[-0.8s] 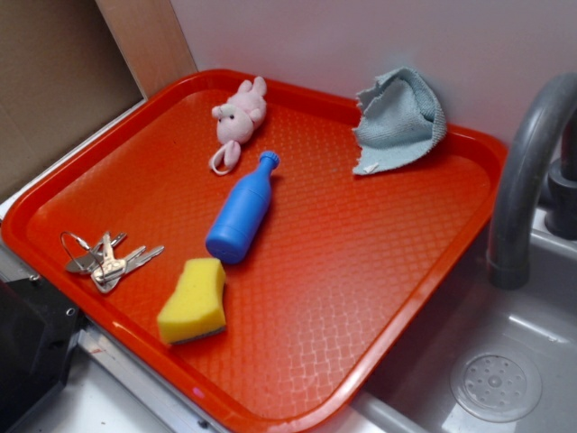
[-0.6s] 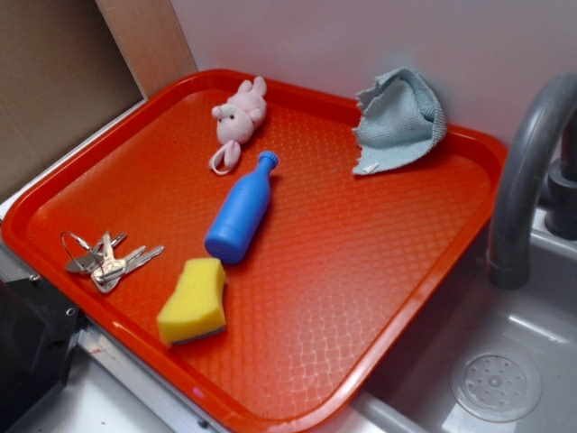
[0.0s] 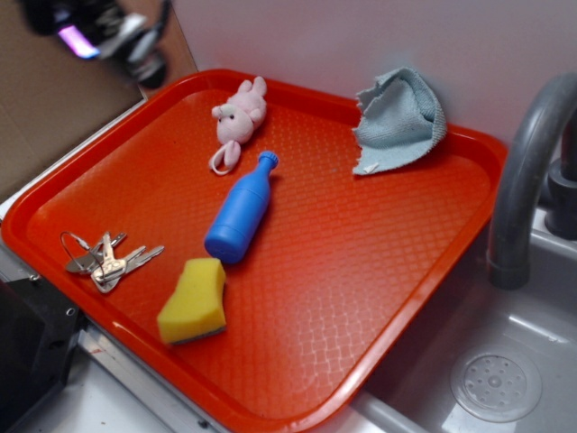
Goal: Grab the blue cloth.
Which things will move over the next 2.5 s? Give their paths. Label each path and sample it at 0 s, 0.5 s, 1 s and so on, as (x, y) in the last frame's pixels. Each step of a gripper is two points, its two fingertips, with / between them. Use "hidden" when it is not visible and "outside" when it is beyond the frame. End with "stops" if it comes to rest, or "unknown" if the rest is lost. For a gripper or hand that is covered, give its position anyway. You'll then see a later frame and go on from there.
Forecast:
light blue cloth: (398, 123) (399, 123) (400, 126) (401, 129) (392, 140) (295, 144)
black robot gripper: (83, 43)/(151, 83) (246, 77)/(319, 115) (310, 101)/(384, 140) (365, 123)/(433, 158) (368, 137)/(408, 159) (270, 129)/(307, 149)

